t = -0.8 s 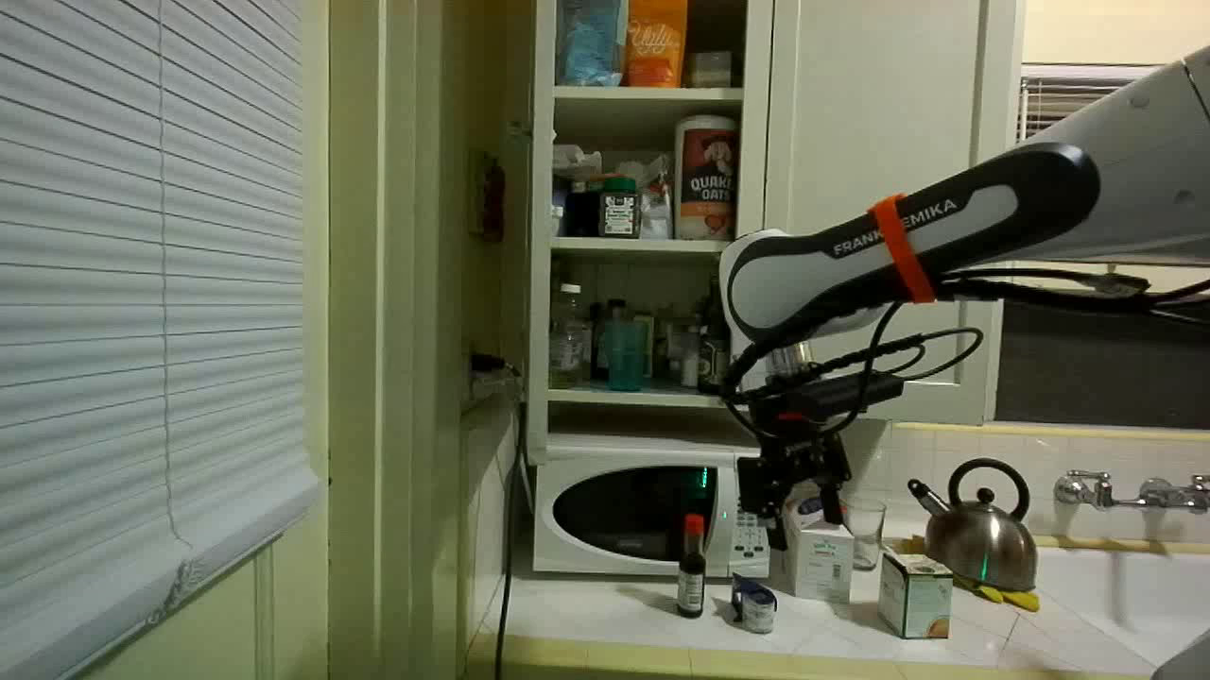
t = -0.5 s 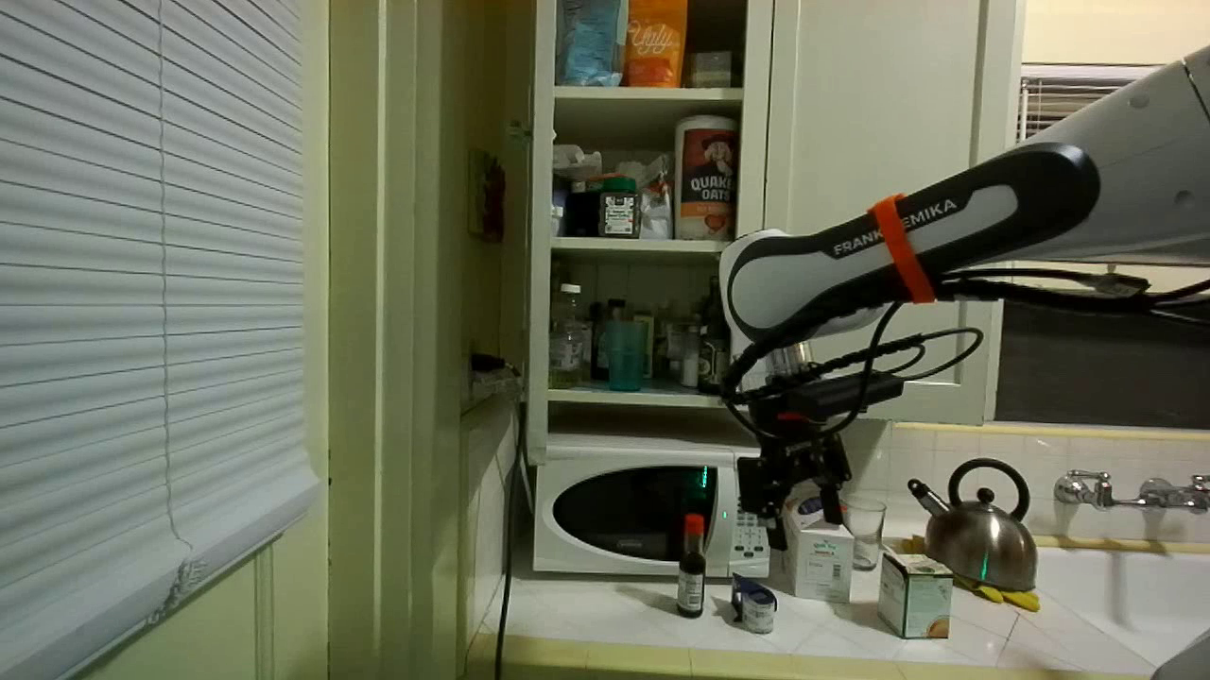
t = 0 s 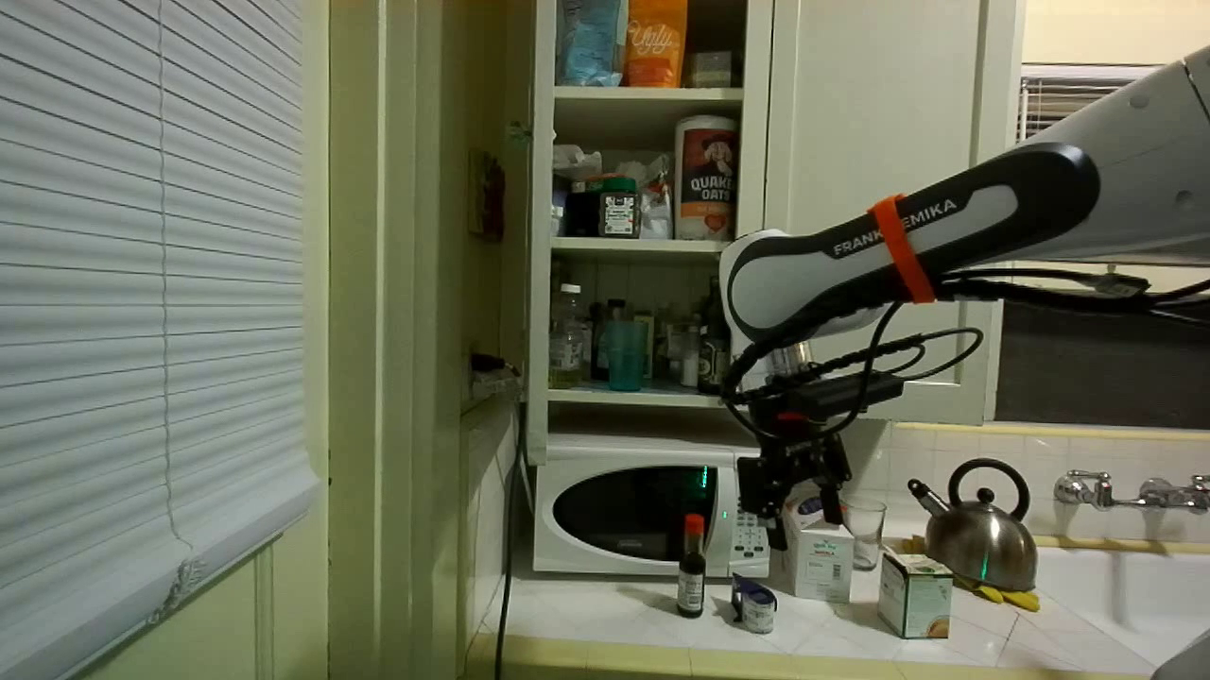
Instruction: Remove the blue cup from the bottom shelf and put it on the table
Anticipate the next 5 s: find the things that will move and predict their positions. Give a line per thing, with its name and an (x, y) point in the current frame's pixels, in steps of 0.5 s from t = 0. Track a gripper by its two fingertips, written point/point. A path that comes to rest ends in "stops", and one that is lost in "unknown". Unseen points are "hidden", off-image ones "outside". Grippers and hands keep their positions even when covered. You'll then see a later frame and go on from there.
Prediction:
gripper: (833, 523)/(783, 548) (830, 522)/(778, 545) (759, 458)/(700, 458) (731, 380)/(675, 367) (728, 379)/(673, 366) (687, 360)/(644, 336) (672, 333)/(644, 302) (666, 340)/(644, 309) (656, 349)/(639, 322) (648, 346)/(642, 337) (647, 350)/(646, 348)

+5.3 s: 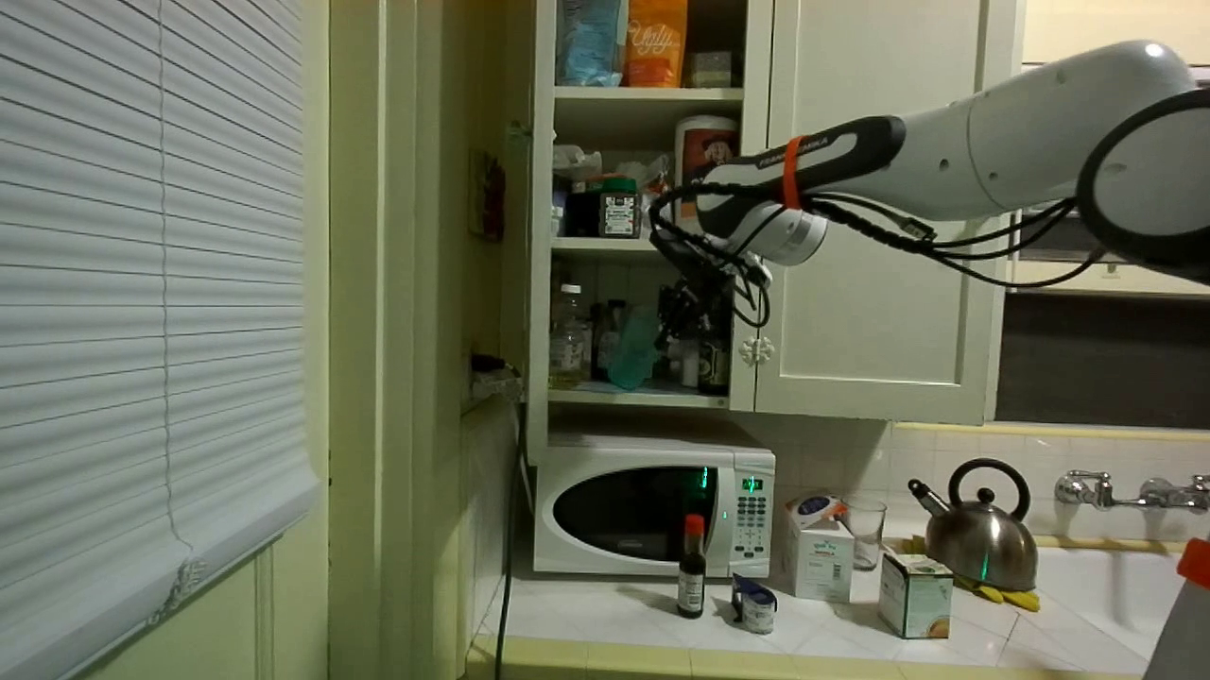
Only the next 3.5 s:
blue-green plastic cup: (637, 353) (655, 392) (656, 455) (652, 501) (650, 535) (645, 560) (638, 579) (646, 583)
gripper: (661, 350)/(660, 349) (694, 381)/(692, 380) (695, 449)/(692, 448) (681, 493)/(679, 492) (683, 512)/(680, 512) (676, 554)/(674, 553) (668, 564)/(665, 564) (679, 571)/(662, 569)

